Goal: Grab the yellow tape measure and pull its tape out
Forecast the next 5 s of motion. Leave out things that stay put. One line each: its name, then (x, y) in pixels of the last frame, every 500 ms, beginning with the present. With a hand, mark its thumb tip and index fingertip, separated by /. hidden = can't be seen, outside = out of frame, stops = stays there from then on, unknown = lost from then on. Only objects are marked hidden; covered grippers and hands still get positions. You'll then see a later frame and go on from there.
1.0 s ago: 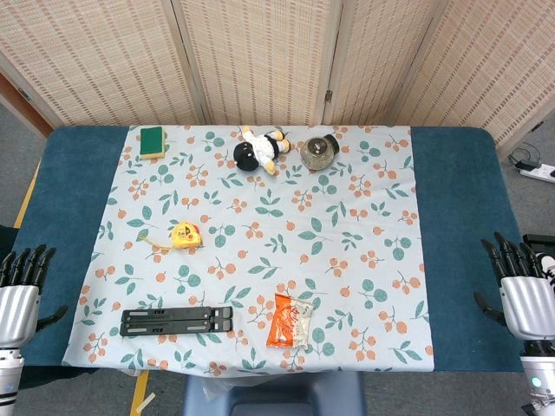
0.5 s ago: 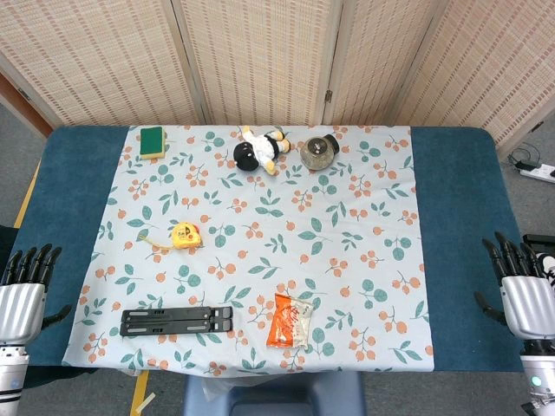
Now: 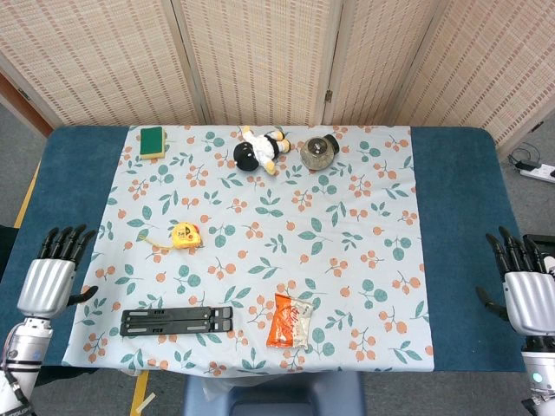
yellow tape measure: (186, 235) (186, 235) (186, 235) (186, 235) (186, 233) (186, 232) (189, 233) (202, 233) (232, 236) (252, 231) (263, 229)
left robot hand: (97, 288)/(95, 231) (154, 265)/(163, 213) (180, 257)/(189, 207) (183, 251)/(190, 204) (183, 248)/(188, 209) (185, 248)/(190, 215) (189, 247)/(193, 218) (205, 247)/(208, 218) (236, 252)/(237, 222) (256, 247)/(256, 216) (268, 244)/(266, 213)
right robot hand: (478, 288)/(487, 234) (484, 286)/(494, 232) (484, 286)/(495, 232) (485, 288)/(494, 234) (486, 288)/(496, 235) (489, 290)/(500, 237) (486, 290)/(497, 237) (449, 282)/(455, 229) (367, 267)/(366, 214) (312, 257)/(308, 205) (294, 245)/(293, 195)

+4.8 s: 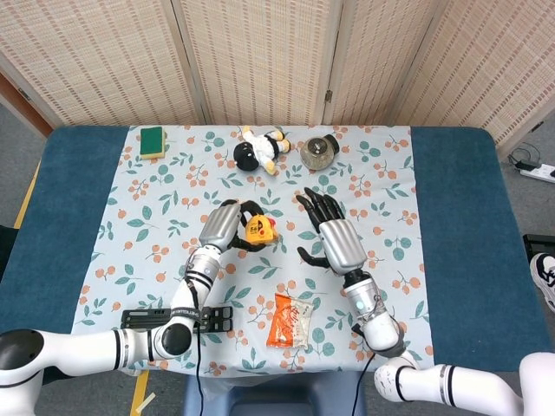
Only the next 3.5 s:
yellow tape measure: (260, 230) (267, 227) (269, 226) (268, 225) (265, 223) (265, 221) (259, 220) (237, 222)
left robot hand: (265, 245)/(263, 214) (272, 243)/(270, 212) (275, 241)/(271, 211) (274, 241)/(270, 210) (272, 239)/(268, 209) (271, 237)/(267, 207) (265, 236)/(261, 206) (243, 237)/(239, 208)
right robot hand: (299, 248)/(297, 197) (287, 242)/(287, 192) (283, 239)/(283, 189) (284, 234)/(287, 183) (288, 228)/(293, 182) (290, 225)/(290, 200) (295, 220)/(291, 215) (316, 214)/(310, 213)

